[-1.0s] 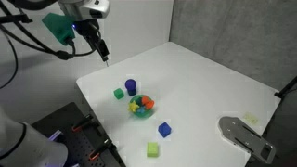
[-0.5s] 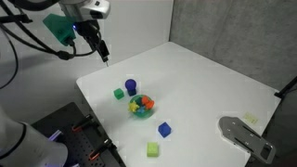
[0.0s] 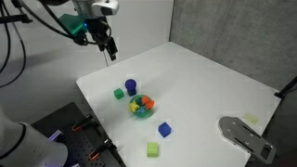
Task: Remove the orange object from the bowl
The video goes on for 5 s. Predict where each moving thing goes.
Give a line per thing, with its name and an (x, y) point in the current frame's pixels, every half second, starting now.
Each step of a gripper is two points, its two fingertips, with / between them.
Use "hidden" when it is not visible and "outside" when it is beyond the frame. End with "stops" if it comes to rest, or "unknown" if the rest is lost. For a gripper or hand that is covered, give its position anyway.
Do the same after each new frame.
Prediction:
orange toy figure: (148, 103) (148, 103) (148, 103) (148, 103) (148, 103) (148, 103) (148, 103) (148, 102) (151, 96) (156, 95) (161, 104)
gripper: (113, 60)/(103, 52) (128, 68)/(120, 61) (142, 80)/(135, 72) (148, 88)/(143, 79) (148, 94)/(144, 84) (149, 100)/(145, 90) (149, 104)/(145, 95) (147, 102)/(145, 97) (149, 95)/(148, 92) (156, 95)/(155, 92) (162, 108)/(160, 105)

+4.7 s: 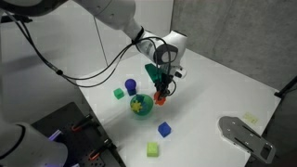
orange toy figure: (160, 98) (162, 110) (165, 120) (165, 123) (165, 124) stops
gripper: (159, 101)/(157, 97) (163, 114)/(161, 110) (164, 121)/(163, 118) (165, 124)/(163, 121) (166, 127)/(164, 123) (165, 127)/(163, 124) (168, 127)/(164, 119) (172, 114)/(164, 103) (168, 95)/(159, 86) (160, 79)/(150, 72) (154, 65)/(143, 58)

